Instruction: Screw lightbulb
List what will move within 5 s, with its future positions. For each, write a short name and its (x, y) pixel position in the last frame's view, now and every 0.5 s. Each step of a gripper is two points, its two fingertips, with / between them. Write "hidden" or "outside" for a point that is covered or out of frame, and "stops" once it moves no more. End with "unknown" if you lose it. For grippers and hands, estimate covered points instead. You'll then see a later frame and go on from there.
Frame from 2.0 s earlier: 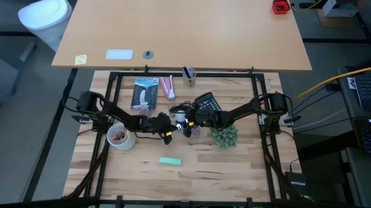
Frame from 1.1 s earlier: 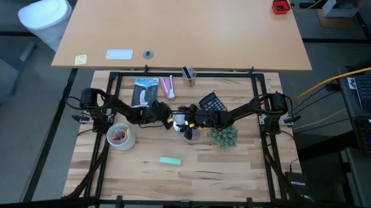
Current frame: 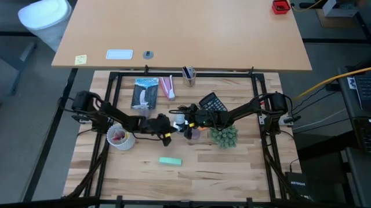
white light bulb: (180, 120) (180, 118) (179, 117) (180, 114) (182, 108) (186, 108) stops
round silver lamp socket: (181, 125) (181, 122) (179, 120) (178, 119) stops
robot's left gripper: (177, 130)/(177, 130) (177, 124)/(177, 124) (174, 115)/(174, 115) (174, 111)/(174, 111) (175, 110)/(175, 110) (174, 107)/(174, 107) (174, 107)/(174, 107) (174, 107)/(174, 107) (174, 107)/(174, 107) (174, 108)/(174, 108) (163, 106)/(163, 106)
robot's right gripper: (175, 123)/(178, 116) (176, 123)/(178, 116) (176, 123)/(178, 116) (175, 117)/(178, 110) (177, 110)/(181, 104) (183, 110)/(187, 105) (184, 114)/(188, 108) stops

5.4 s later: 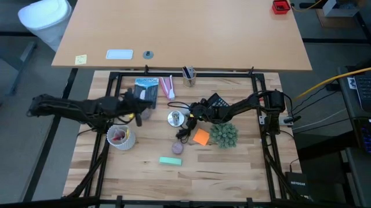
robot's left gripper: (154, 102)/(154, 102) (137, 102)/(137, 102) (136, 104)/(136, 104) (135, 105)/(135, 105) (133, 108)/(133, 108) (142, 112)/(142, 112) stops
robot's right gripper: (185, 115)/(190, 108) (184, 115)/(190, 107) (190, 104)/(195, 95) (194, 95)/(199, 85) (225, 106)/(227, 94) (221, 115)/(224, 105) (221, 119)/(224, 109) (221, 119)/(224, 110) (223, 119)/(226, 109) (228, 115)/(230, 105) (228, 113)/(232, 104)

